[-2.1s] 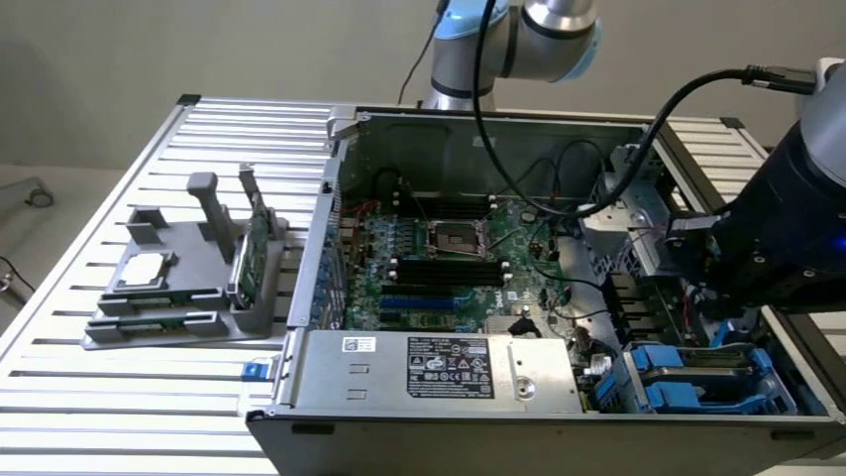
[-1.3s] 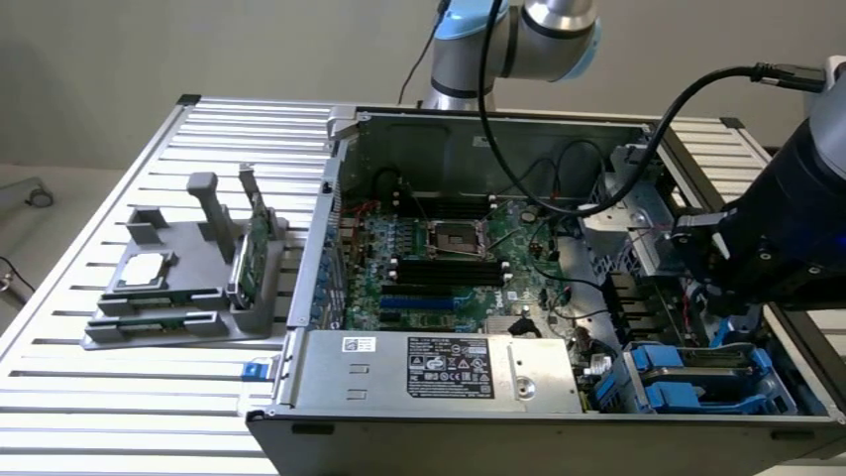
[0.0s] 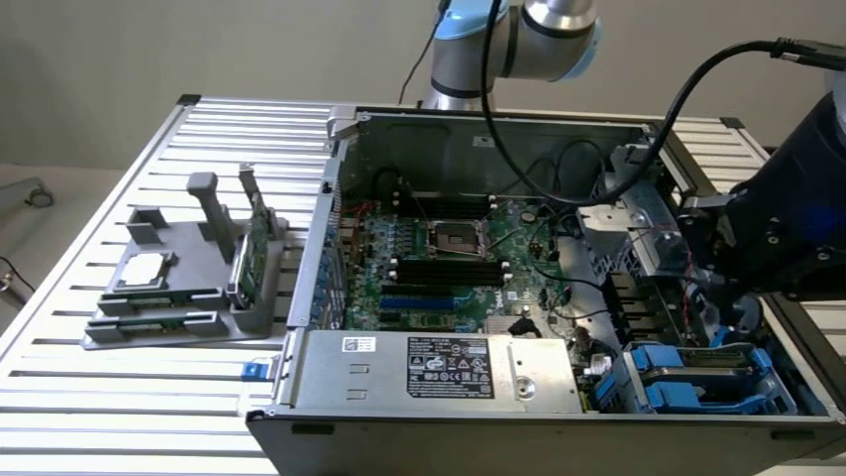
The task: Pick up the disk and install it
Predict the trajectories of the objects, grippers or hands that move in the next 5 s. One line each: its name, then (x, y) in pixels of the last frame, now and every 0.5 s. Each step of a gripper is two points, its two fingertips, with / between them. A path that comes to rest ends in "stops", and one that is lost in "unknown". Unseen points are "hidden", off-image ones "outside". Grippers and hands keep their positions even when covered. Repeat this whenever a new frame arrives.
gripper: (721, 296)/(716, 294) (726, 291)/(721, 289) (748, 287)/(743, 285) (763, 283)/(758, 281) (769, 283)/(764, 281) (776, 287)/(765, 282) (791, 294)/(758, 280) (795, 298)/(762, 283) (799, 306)/(766, 290) (801, 314)/(768, 297) (800, 322)/(767, 304)

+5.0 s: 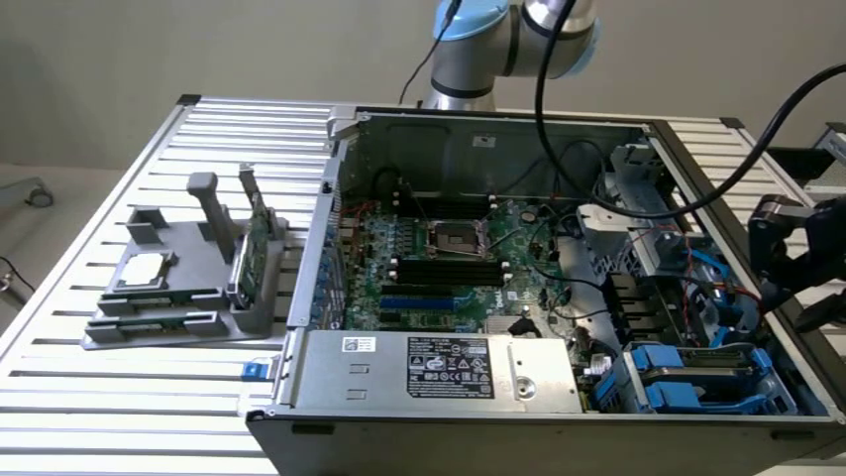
gripper: (800, 322)/(767, 304) (800, 330)/(767, 311) (795, 335)/(775, 324) (799, 342)/(778, 331) (801, 348)/(780, 336) (802, 350)/(782, 338) (803, 352)/(783, 339) (783, 354)/(764, 340) (764, 354)/(747, 340) (757, 355)/(740, 340) (751, 355)/(735, 341)

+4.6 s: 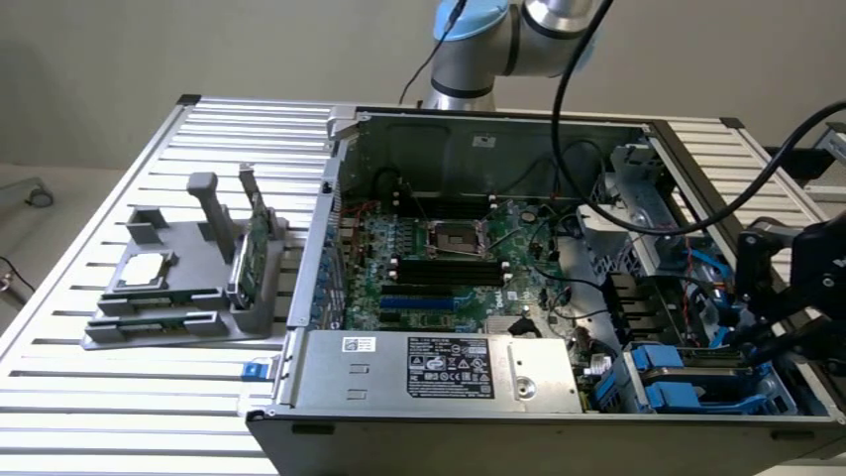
gripper: (756, 355)/(739, 340) (750, 355)/(734, 340) (745, 353)/(730, 338) (740, 344)/(725, 330) (746, 339)/(731, 325) (752, 340)/(737, 325) (754, 342)/(739, 327) stops

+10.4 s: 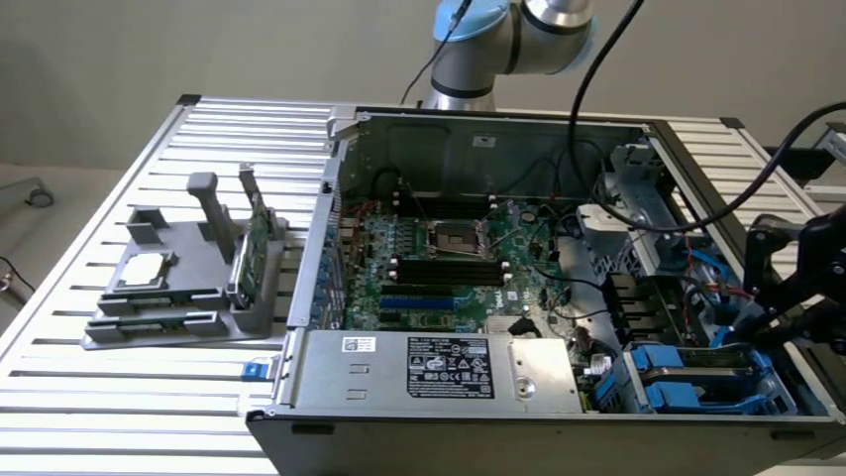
gripper: (762, 344)/(745, 332) (761, 345)/(744, 333) (760, 346)/(743, 334) (754, 343)/(747, 338) (754, 344)/(746, 338) (750, 342)/(742, 336) (746, 341)/(739, 336) (744, 341)/(736, 335) (741, 338)/(733, 333) (740, 334)/(733, 328) (740, 331)/(733, 325)

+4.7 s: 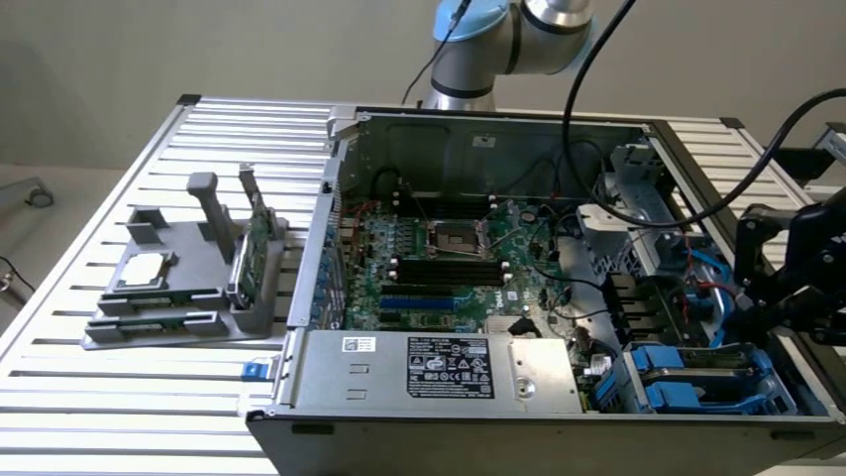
gripper: (740, 332)/(733, 327) (740, 330)/(733, 324) (739, 329)/(732, 323) (738, 328)/(731, 322) (736, 328)/(730, 321) (735, 329)/(729, 323) (735, 329)/(728, 323) (734, 329)/(727, 322) (731, 328)/(725, 321) (727, 326)/(721, 319) (723, 324)/(717, 317)

